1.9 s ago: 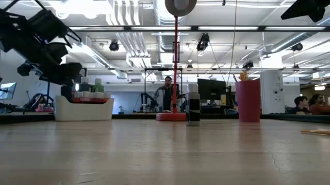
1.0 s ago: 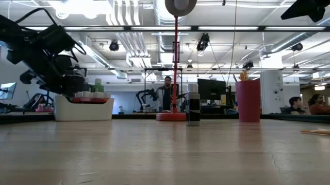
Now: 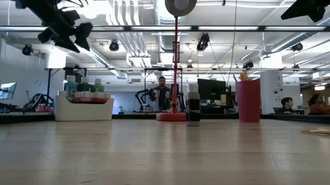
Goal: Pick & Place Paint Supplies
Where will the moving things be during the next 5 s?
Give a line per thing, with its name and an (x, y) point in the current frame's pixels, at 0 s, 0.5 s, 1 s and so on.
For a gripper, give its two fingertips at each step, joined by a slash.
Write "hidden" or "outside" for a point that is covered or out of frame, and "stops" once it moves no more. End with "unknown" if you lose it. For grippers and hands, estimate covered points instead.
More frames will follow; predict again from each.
thin wooden paintbrush: (324, 132) (324, 132) (324, 132) (324, 132) (324, 132) (324, 132) (324, 132) (324, 132) (324, 132) (324, 132) (318, 123)
robot's left gripper: (76, 48)/(86, 47) (108, 33)/(114, 24) (125, 32)/(129, 21) (138, 41)/(142, 30) (146, 38)/(149, 27) (139, 50)/(141, 40) (136, 53)/(138, 44) (135, 56)/(137, 46) stops
robot's right gripper: (281, 19)/(281, 19) (281, 19)/(281, 19) (281, 19)/(281, 19) (277, 16)/(277, 16) outside (232, 18)/(232, 21) (258, 56)/(260, 64) (285, 88)/(291, 93) (303, 128)/(309, 126) (305, 136)/(309, 134) (305, 135)/(305, 135)

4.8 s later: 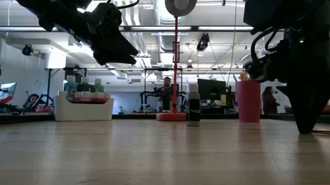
thin wooden paintbrush: (325, 132) (309, 109) (292, 86) (276, 63) (252, 45) (257, 44) (253, 54) (248, 65) (247, 78) (247, 90) (247, 96)
robot's right gripper: (304, 135)/(307, 135) (307, 134)/(307, 134) (263, 76)/(263, 76) (246, 45)/(246, 45) (248, 22)/(248, 22) (258, 19)/(258, 19) (252, 30)/(252, 30) (245, 41)/(245, 41) (244, 54)/(244, 54) (243, 65)/(243, 65) (244, 72)/(245, 72)

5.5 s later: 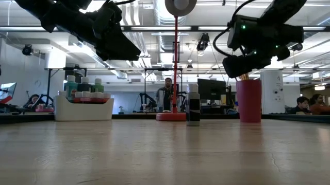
thick flat paintbrush: hidden hidden hidden hidden hidden hidden hidden hidden hidden (287, 58) (250, 45)
robot's left gripper: (137, 54)/(139, 47) (136, 54)/(139, 47) (131, 62)/(134, 55) (122, 74)/(125, 68) (122, 75)/(125, 69) (122, 75)/(125, 68) stops
robot's right gripper: (241, 71)/(246, 69) (232, 48)/(241, 44) (212, 11)/(217, 10) outside (316, 25)/(311, 33) outside outside outside outside (249, 48)/(249, 48) (246, 23)/(246, 23)

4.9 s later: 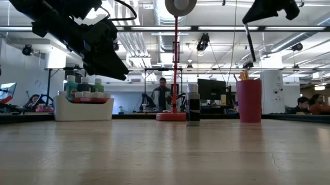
thick flat paintbrush: (250, 42) (251, 56) (248, 71) (247, 86) (251, 94) stops
robot's left gripper: (123, 73)/(127, 67) (127, 69)/(130, 62) (129, 66)/(132, 59) (130, 65)/(132, 59) (130, 65)/(132, 59) (130, 65)/(132, 59) (130, 65)/(132, 59) (140, 53)/(142, 44) (162, 52)/(163, 43) (179, 78)/(185, 75) (188, 84)/(195, 81)
robot's right gripper: (242, 21)/(242, 21) (250, 33)/(250, 33) (243, 47)/(243, 47) (241, 65)/(241, 65) (242, 71)/(242, 71) (239, 71)/(243, 70) (225, 33)/(233, 33) (232, 12)/(238, 13) (234, 18)/(241, 19) stops

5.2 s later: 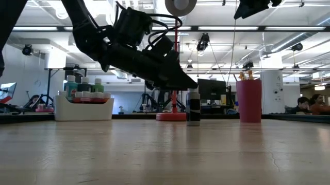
white paint bottle with black label: (193, 105) (194, 105) (194, 105) (189, 105) (174, 100) (127, 80) (88, 76) (72, 82) (69, 96) (67, 103) (67, 104)
robot's left gripper: (188, 84)/(196, 81) (191, 82)/(195, 80) (191, 83)/(195, 81) (189, 79)/(192, 78) (177, 80)/(181, 80) (127, 59)/(131, 59) (85, 53)/(90, 54) (67, 59)/(73, 60) (62, 73)/(68, 73) (62, 80)/(68, 81) (60, 79)/(72, 80)
robot's right gripper: (235, 19)/(242, 18) (235, 19)/(242, 18) (236, 19)/(241, 18) (237, 19)/(241, 18) (239, 21)/(242, 21) (247, 31)/(253, 30) (248, 36)/(255, 35) (249, 37)/(254, 35) (247, 36)/(253, 34) stops

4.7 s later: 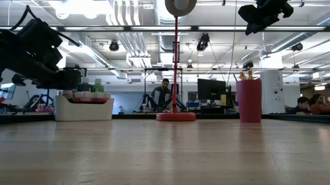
robot's left gripper: (61, 81)/(68, 82) (66, 69)/(78, 70) (112, 39)/(113, 34) (100, 32)/(100, 32) (78, 37)/(78, 37) (75, 49)/(74, 49) (75, 51)/(75, 50) (75, 51)/(75, 50) (73, 40)/(73, 39) stops
robot's right gripper: (246, 35)/(253, 33) (247, 35)/(252, 33) (242, 35)/(244, 34) (234, 39)/(235, 39) (255, 34)/(255, 34) (262, 39)/(262, 39) (261, 43)/(261, 43) (261, 34)/(261, 34) (261, 39)/(261, 39) (264, 46)/(264, 46) (264, 65)/(264, 65)

